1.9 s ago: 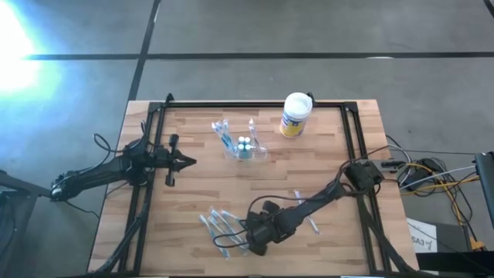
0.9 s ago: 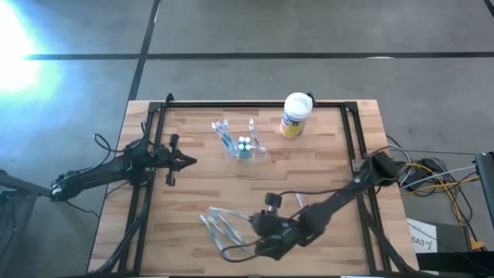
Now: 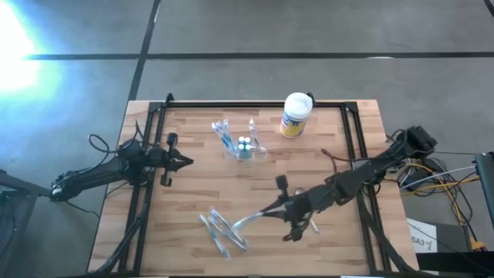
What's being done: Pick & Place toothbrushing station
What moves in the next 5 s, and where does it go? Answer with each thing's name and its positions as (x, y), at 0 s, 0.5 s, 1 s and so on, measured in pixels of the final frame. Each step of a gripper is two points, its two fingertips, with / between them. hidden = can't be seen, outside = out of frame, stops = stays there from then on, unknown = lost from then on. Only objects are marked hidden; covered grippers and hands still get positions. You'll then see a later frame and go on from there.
blue wrapped toothbrush: (251, 219) (280, 190) (303, 170) (314, 164) (320, 162) (321, 161) (322, 160) (311, 160) (292, 162) (276, 168) (272, 166)
robot's left gripper: (194, 162)/(194, 163) (194, 160)/(193, 161) (194, 158)/(194, 160) (194, 155)/(194, 156) (194, 154)/(194, 156) (194, 154)/(193, 155) (193, 148)/(193, 150) (205, 138)/(205, 140) (234, 139)/(232, 151) (254, 145)/(251, 159) (266, 151)/(262, 165)
robot's right gripper: (261, 214)/(261, 212) (285, 194)/(284, 192) (304, 174)/(304, 172) (312, 168)/(312, 166) (317, 168)/(317, 167) (318, 166)/(318, 165) (316, 165)/(316, 164) (311, 164)/(311, 163) (291, 166)/(291, 165) (277, 171)/(277, 170) (275, 168)/(275, 167)

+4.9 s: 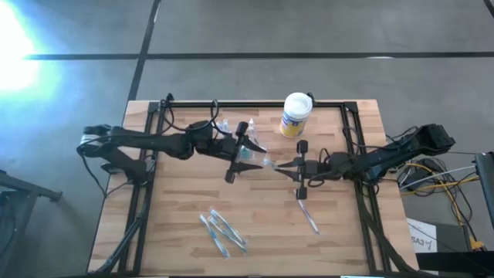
blue wrapped toothbrush: (272, 166) (272, 164) (272, 163) (271, 161) (271, 162) (267, 163) (243, 164) (209, 168) (190, 163) (184, 159) (188, 161)
robot's left gripper: (265, 150)/(261, 165) (271, 153)/(267, 167) (272, 152)/(268, 167) (274, 152)/(271, 166) (273, 156)/(272, 162) (271, 160)/(271, 161) (244, 162)/(243, 164) (208, 167)/(208, 169) (193, 162)/(193, 163) stops
robot's right gripper: (275, 169)/(275, 167) (275, 167)/(275, 166) (275, 164)/(275, 163) (273, 164)/(273, 162) (273, 164)/(273, 163) (273, 166)/(273, 162) (274, 174)/(274, 164) (278, 177)/(278, 173) (294, 167)/(294, 167) (313, 164)/(313, 164) (312, 160)/(312, 160)

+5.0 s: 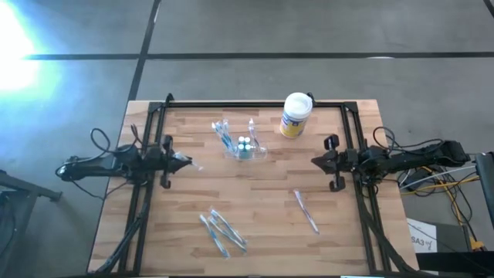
blue wrapped toothbrush: (188, 161) (191, 162) (191, 162) (198, 148) (205, 134) (222, 135) stops
robot's left gripper: (191, 160)/(191, 161) (194, 162)/(194, 163) (193, 161)/(193, 162) (183, 139)/(183, 140) (212, 132)/(213, 133) (228, 133)/(228, 134) (233, 135)/(234, 137) (235, 135)/(236, 136) (236, 136)/(236, 138) (236, 136)/(238, 142) (227, 132)/(229, 141)

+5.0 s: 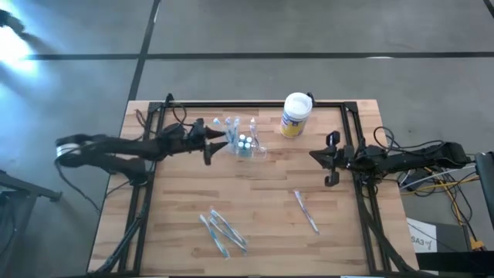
robot's left gripper: (227, 132)/(229, 141) (211, 145)/(211, 145) (210, 145)/(210, 145) (216, 146)/(216, 146) (222, 147)/(222, 147) (227, 149)/(227, 149) (229, 152)/(229, 152) (224, 150)/(225, 151) (209, 166)/(209, 166) (189, 169)/(189, 169) (185, 168)/(185, 169)
robot's right gripper: (309, 153)/(309, 153) (300, 157)/(300, 157) (270, 165)/(270, 165) (259, 168)/(259, 168) (263, 160)/(263, 160) (264, 153)/(264, 153) (265, 151)/(265, 151) (262, 160)/(262, 160) (272, 181)/(272, 181) (290, 194)/(290, 194) (294, 193)/(294, 193)

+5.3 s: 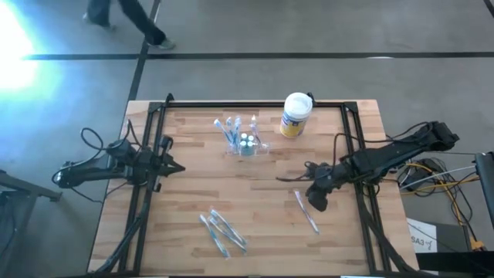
pink wrapped toothbrush: (306, 212) (306, 212) (306, 212) (307, 212) (305, 207) (291, 190) (301, 172) (309, 164) (309, 162) (310, 159) (306, 155)
robot's left gripper: (186, 169)/(186, 170) (188, 171)/(188, 172) (188, 171)/(188, 172) (188, 172)/(188, 172) (188, 172)/(188, 172) (188, 171)/(188, 172) (189, 159)/(189, 159) (190, 156)/(190, 156) (190, 153)/(190, 154) stops
robot's right gripper: (306, 196)/(306, 194) (307, 211)/(312, 204) (300, 216)/(306, 206) (304, 211)/(306, 206) (299, 205)/(299, 205) (286, 189)/(286, 188) (301, 173)/(301, 172) (307, 165)/(307, 164) (305, 161)/(305, 160) (308, 159)/(308, 158) (310, 157)/(310, 156)

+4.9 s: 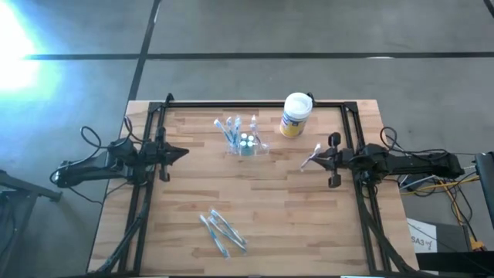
pink wrapped toothbrush: (310, 158) (290, 146) (270, 134) (265, 134) stops
robot's right gripper: (310, 158)/(310, 157) (294, 153)/(294, 153) (266, 135)/(266, 134) (263, 131)/(263, 131) (263, 132)/(264, 131) (260, 134)/(260, 133) (260, 135)/(260, 135) (258, 137)/(262, 132) (271, 143)/(273, 135) (299, 143)/(299, 143) (306, 153)/(306, 153)

